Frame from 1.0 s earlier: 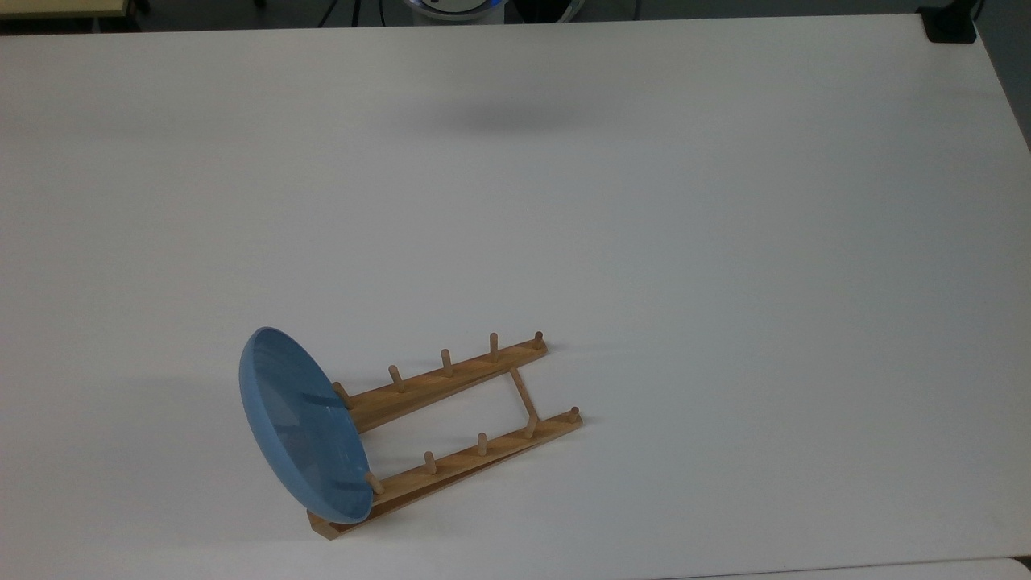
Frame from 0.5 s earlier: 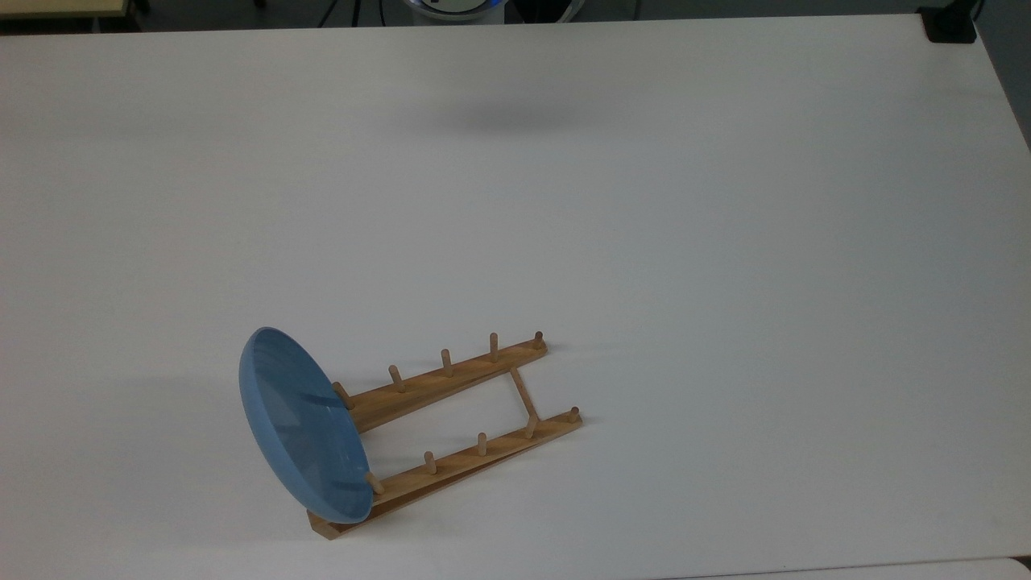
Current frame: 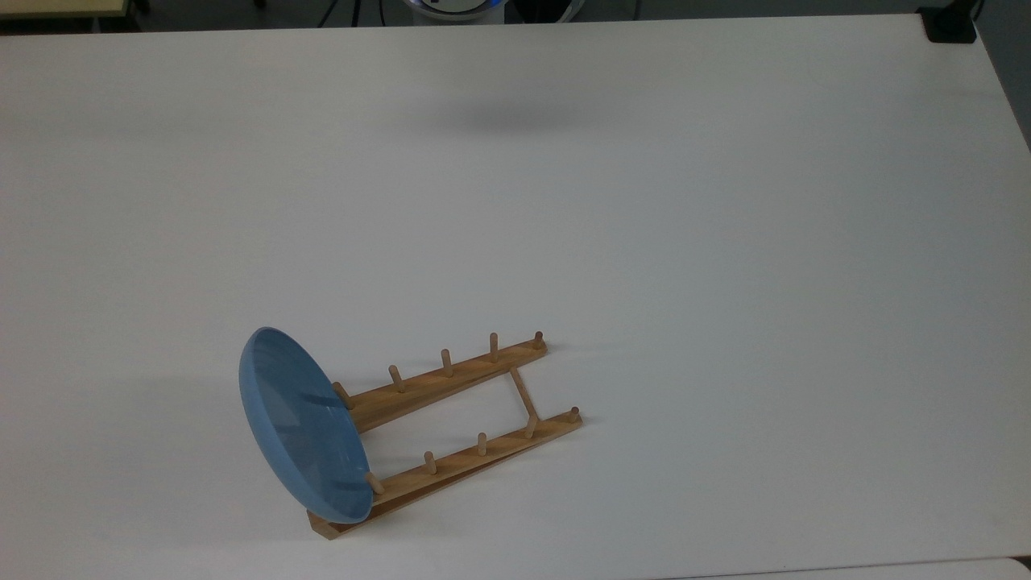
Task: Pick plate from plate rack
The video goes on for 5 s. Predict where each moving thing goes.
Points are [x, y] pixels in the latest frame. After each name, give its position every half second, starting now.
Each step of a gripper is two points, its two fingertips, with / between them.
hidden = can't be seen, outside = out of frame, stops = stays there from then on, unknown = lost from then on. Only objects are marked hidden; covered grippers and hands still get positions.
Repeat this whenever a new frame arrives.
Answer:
blue plate: [306, 425] [306, 425] [306, 425] [306, 425] [306, 425] [301, 434] [296, 439] [285, 387] [385, 235] [450, 126] [477, 157]
gripper: outside [308, 35]/[402, 27] [198, 148]/[304, 148] [181, 278]/[278, 292] [204, 331]/[280, 348] [230, 365]/[261, 372] [242, 369]/[250, 371] [214, 315]/[222, 316] [306, 188]/[313, 189] [372, 116]/[378, 114] [410, 157]/[415, 155]

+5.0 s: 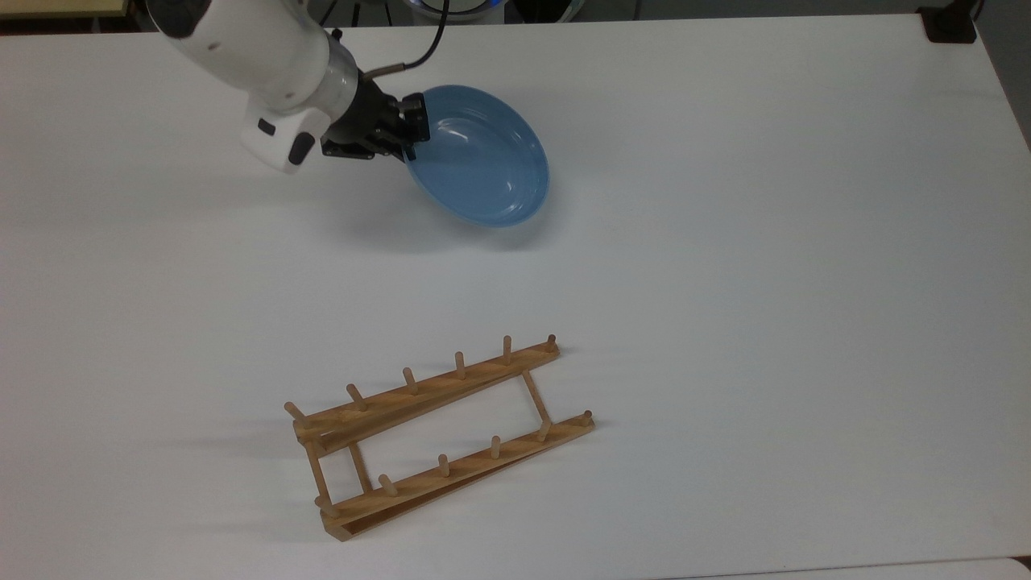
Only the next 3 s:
blue plate: [477, 156] [479, 173] [487, 183] stops
gripper: [410, 155]/[415, 154] [417, 171]/[422, 169] [403, 182]/[448, 167] [375, 165]/[443, 156] [368, 47]/[446, 47] outside [321, 4]/[413, 20]

